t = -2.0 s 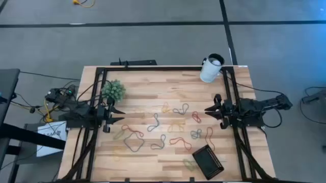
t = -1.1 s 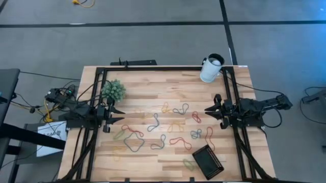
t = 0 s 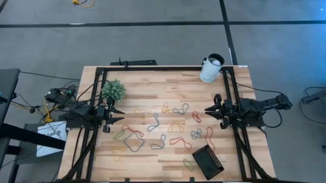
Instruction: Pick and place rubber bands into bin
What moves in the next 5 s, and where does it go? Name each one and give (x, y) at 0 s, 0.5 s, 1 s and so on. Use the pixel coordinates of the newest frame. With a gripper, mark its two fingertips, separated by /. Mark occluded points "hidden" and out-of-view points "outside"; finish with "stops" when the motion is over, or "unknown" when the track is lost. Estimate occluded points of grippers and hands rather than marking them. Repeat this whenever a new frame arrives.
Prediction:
robot's left gripper: (125, 114)/(124, 118) (125, 115)/(124, 118) (123, 102)/(123, 105) (119, 97)/(119, 101) (121, 100)/(122, 104) (120, 98)/(121, 102) (123, 107)/(123, 111) (127, 101)/(128, 105) (130, 105)/(131, 108) stops
robot's right gripper: (205, 113)/(205, 110) (205, 113)/(205, 110) (205, 113)/(205, 110) (209, 108)/(209, 105) (210, 100)/(210, 97) (211, 99)/(211, 96) (205, 102)/(204, 100) (191, 111)/(191, 109) (195, 116)/(196, 114) (197, 118)/(198, 117) (197, 119)/(198, 118)

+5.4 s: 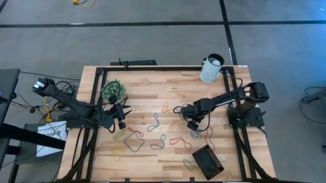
robot's right gripper: (196, 117)/(196, 117) (197, 117)/(198, 117) (206, 131)/(206, 131) (211, 151)/(211, 151) (209, 159)/(209, 159) (200, 160)/(200, 160) (203, 157)/(203, 157) (203, 153)/(203, 153) (200, 156)/(201, 156) (201, 158)/(203, 156) (200, 160)/(201, 158)

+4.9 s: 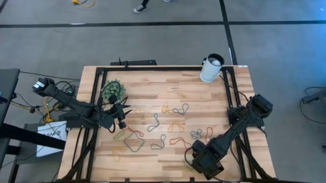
robot's right gripper: (201, 160)/(203, 158) (208, 144)/(210, 142) (211, 132)/(212, 130) (211, 129)/(213, 127) (210, 127)/(211, 126) (211, 129)/(213, 128) (211, 130)/(212, 128) (211, 130)/(211, 130) (208, 131)/(208, 131) (211, 139)/(211, 139) (207, 151)/(207, 151)

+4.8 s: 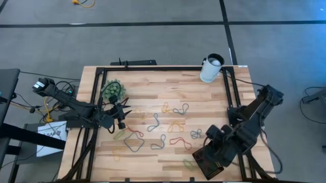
red rubber band: hidden hidden (208, 156) (206, 156) (203, 157) hidden hidden hidden hidden (202, 156) (202, 156)
robot's right gripper: (208, 145)/(208, 145) (209, 158)/(209, 158) (214, 154)/(214, 154) (212, 154)/(212, 154) (207, 154)/(207, 154) (202, 151)/(202, 151) (203, 152)/(204, 151) (199, 156)/(200, 154) (186, 135)/(187, 133) (181, 137)/(182, 135) (182, 140)/(183, 138)

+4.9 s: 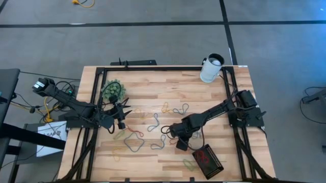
red rubber band: (181, 143) (181, 143) (181, 143) (180, 141) (190, 147) (199, 153) stops
robot's right gripper: (182, 140)/(183, 138) (182, 140)/(183, 138) (182, 138)/(182, 137) (180, 136)/(180, 136) (198, 139)/(198, 139) (208, 150)/(208, 150) (204, 158)/(204, 158) (211, 152)/(211, 152) (212, 152)/(212, 152) (204, 150)/(204, 150) (206, 154)/(206, 154)

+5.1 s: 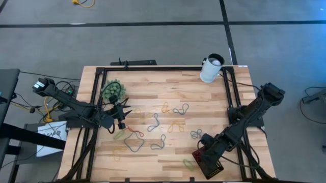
robot's left gripper: (131, 107)/(132, 110) (131, 107)/(132, 110) (131, 107)/(132, 110) (131, 107)/(132, 110) (131, 105)/(132, 108) (129, 103)/(131, 106) (128, 91)/(130, 94) (134, 114)/(133, 117) (131, 127)/(130, 130) (130, 126)/(130, 129) (138, 126)/(138, 126)
robot's right gripper: (207, 155)/(207, 155) (211, 156)/(211, 156) (204, 150)/(204, 150) (203, 150)/(205, 149) (204, 155)/(205, 153) (185, 138)/(186, 136) (189, 109)/(189, 106) (183, 115)/(183, 113) (179, 122)/(179, 120) (178, 119)/(178, 117) (175, 114)/(176, 112)

